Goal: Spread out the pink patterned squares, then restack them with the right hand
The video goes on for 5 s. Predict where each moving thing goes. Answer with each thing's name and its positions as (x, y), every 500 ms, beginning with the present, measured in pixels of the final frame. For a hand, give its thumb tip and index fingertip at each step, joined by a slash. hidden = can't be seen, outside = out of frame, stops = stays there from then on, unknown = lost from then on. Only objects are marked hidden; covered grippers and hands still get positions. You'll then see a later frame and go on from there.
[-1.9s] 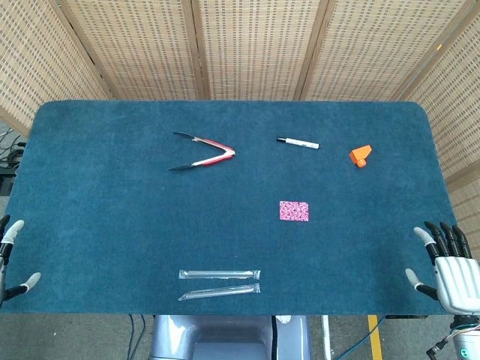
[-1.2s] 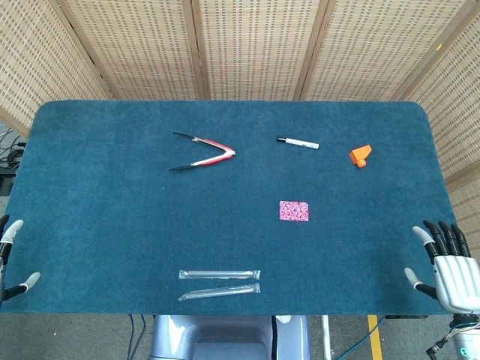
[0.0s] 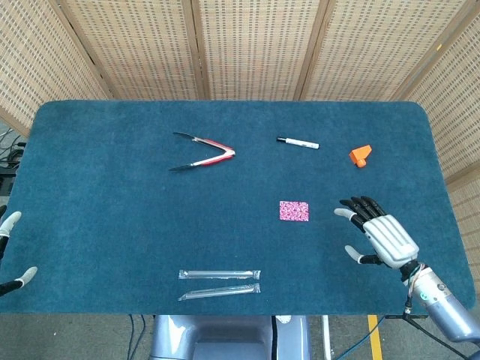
pink patterned card: (294, 211) (294, 211) (294, 211) (294, 211) (294, 211) (295, 212) (300, 222) (298, 237) stops
left robot hand: (35, 268)/(19, 213) (33, 265)/(17, 209) (34, 265)/(18, 210) (34, 266)/(18, 210) (31, 268)/(13, 212) (30, 268)/(13, 213) (31, 267)/(14, 212) (30, 268)/(13, 213) (30, 268)/(13, 214) (28, 270)/(10, 214) (25, 271)/(7, 216)
right robot hand: (347, 247)/(335, 211) (319, 239)/(305, 207) (311, 235)/(297, 206) (306, 232)/(292, 206) (305, 235)/(291, 210) (311, 238)/(295, 214) (316, 247)/(298, 223) (315, 261)/(297, 239) (319, 251)/(300, 229) (318, 242)/(301, 222) (318, 239)/(301, 219)

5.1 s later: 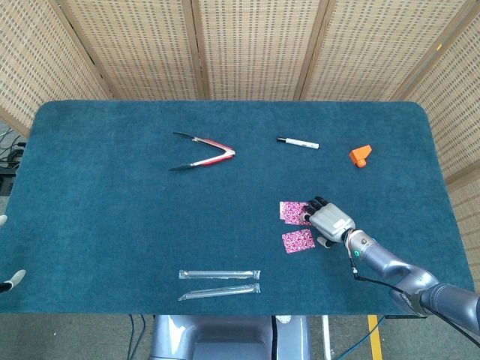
pink patterned card: (299, 215) (311, 215) (327, 214) stops
right robot hand: (318, 238)/(301, 219) (330, 239)/(313, 219) (345, 238)/(329, 216) (346, 234)/(331, 211) (325, 229)/(314, 203) (308, 222)/(301, 197) (303, 218)/(297, 195) (301, 222)/(294, 199) (302, 222)/(295, 200) (304, 218)/(298, 195) (304, 214)/(297, 191)

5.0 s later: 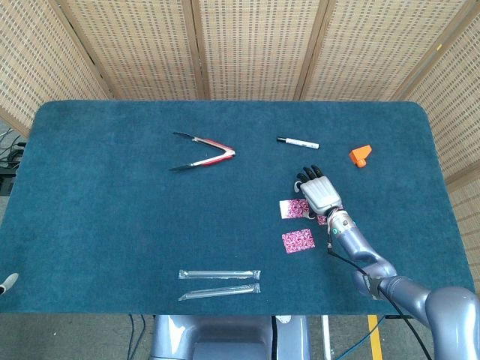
pink patterned card: (295, 209) (295, 209) (295, 209) (295, 209) (295, 209) (295, 209) (295, 208) (295, 206) (297, 207) (300, 211) (303, 219)
right robot hand: (304, 214)/(297, 191) (304, 218)/(296, 197) (303, 218)/(297, 197) (303, 218)/(297, 198) (303, 218)/(297, 198) (303, 218)/(297, 198) (303, 217)/(297, 197) (303, 215)/(298, 196) (305, 215)/(300, 197) (309, 217)/(304, 202) (312, 224)/(308, 211)

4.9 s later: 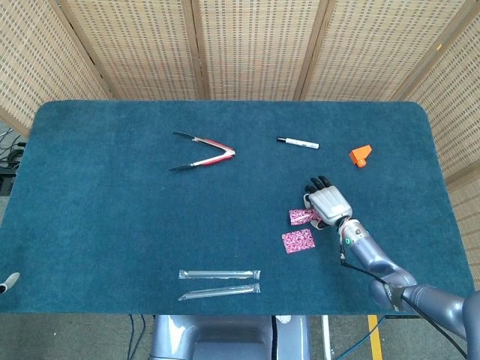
pink patterned card: (304, 216) (301, 232) (298, 236) stops
right robot hand: (312, 221)/(308, 208) (310, 237)/(304, 223) (310, 242)/(301, 225) (312, 245)/(301, 225) (317, 232)/(307, 210) (331, 220)/(325, 197) (336, 223)/(330, 202) stops

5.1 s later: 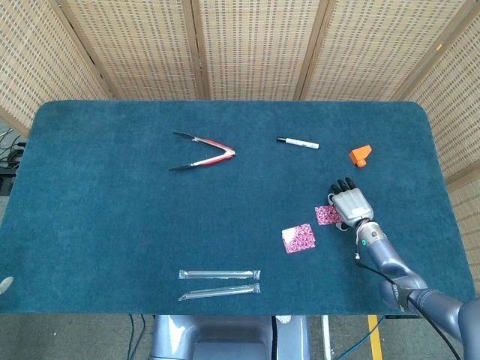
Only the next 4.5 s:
pink patterned card: (331, 214) (329, 214) (321, 218) (310, 228) (303, 235) stops
left robot hand: (12, 278)/(0, 226) (11, 278)/(0, 226) (11, 278)/(0, 226) (7, 278)/(0, 227) (4, 280)/(0, 228) (3, 281)/(0, 229) (2, 281)/(0, 229) (9, 280)/(0, 227) (26, 278)/(9, 224) (38, 277)/(25, 223)
right robot hand: (337, 223)/(331, 204) (336, 223)/(331, 203) (329, 227)/(322, 207) (319, 238)/(311, 218) (313, 244)/(304, 224) (311, 245)/(302, 225) (312, 246)/(298, 219) (323, 232)/(313, 202) (355, 227)/(352, 197) (384, 238)/(385, 206)

